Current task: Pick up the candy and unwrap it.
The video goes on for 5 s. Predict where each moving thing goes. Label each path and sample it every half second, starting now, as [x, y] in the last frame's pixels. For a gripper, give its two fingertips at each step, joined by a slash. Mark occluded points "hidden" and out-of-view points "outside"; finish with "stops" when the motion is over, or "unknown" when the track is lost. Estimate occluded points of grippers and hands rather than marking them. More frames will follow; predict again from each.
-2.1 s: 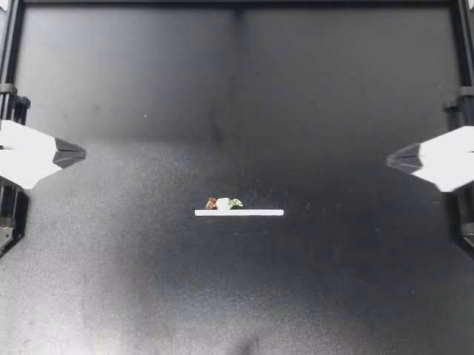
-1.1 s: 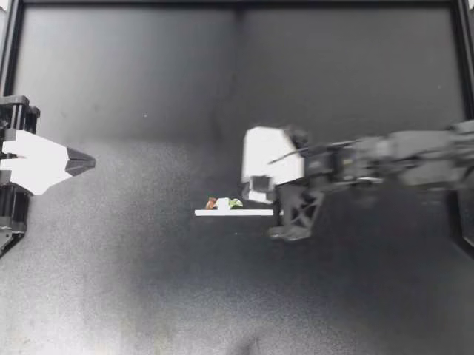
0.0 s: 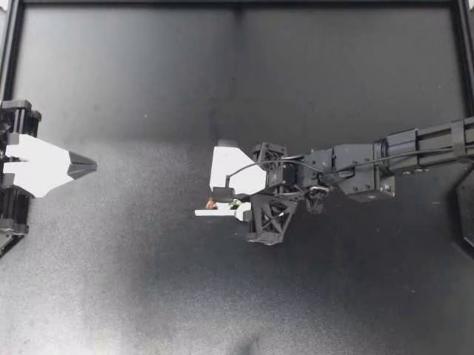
colorful candy wrapper: [224, 203] [228, 198] [232, 193] [235, 192] [228, 192] [226, 193] [227, 194] [227, 195] [226, 195] [229, 192] [234, 193]
robot's left gripper: [83, 162]/[83, 163] [87, 165]/[87, 166] [127, 167]/[126, 179] [163, 168]/[158, 207] [196, 170]/[191, 209] [205, 170]/[200, 207] [206, 175]/[203, 200] [205, 182]/[203, 195] [205, 185]/[204, 194] [202, 185]/[202, 185] [202, 181]/[202, 181]
robot's right gripper: [239, 213]/[241, 187] [243, 201]/[243, 200] [247, 193]/[247, 193] [254, 191]/[254, 190] [247, 193]/[247, 193] [245, 194]/[245, 194] [245, 195]/[245, 194] [247, 195]/[247, 195] [245, 195]/[245, 194] [252, 194]/[252, 193] [265, 191]/[265, 191]

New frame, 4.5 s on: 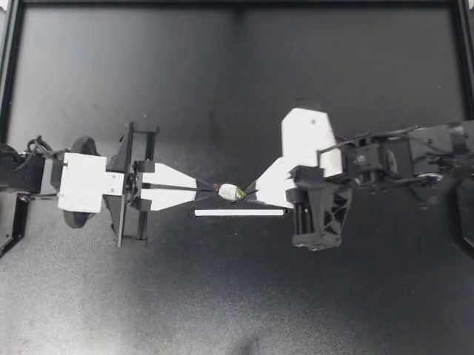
colorful candy wrapper: [229, 192] [234, 193] [234, 192] [233, 185] [231, 184] [229, 185] [175, 206] [142, 218] [137, 220] stops
white candy: hidden hidden hidden [232, 227] [247, 269] [265, 321] [276, 353] stops
robot's left gripper: [202, 185]/[202, 185] [202, 181]/[202, 181] [201, 180]/[201, 180] [199, 178]/[199, 178] [199, 178]/[199, 179] [198, 178]/[198, 178] [197, 161]/[195, 197] [191, 155]/[191, 188] [188, 150]/[188, 185] stops
robot's right gripper: [252, 194]/[252, 193] [265, 191]/[265, 191] [269, 191]/[269, 191] [274, 190]/[274, 190] [282, 187]/[282, 187] [281, 196]/[280, 175] [276, 200]/[275, 163] [273, 195]/[271, 156] [274, 192]/[272, 153] [274, 191]/[272, 152] [277, 186]/[275, 146]

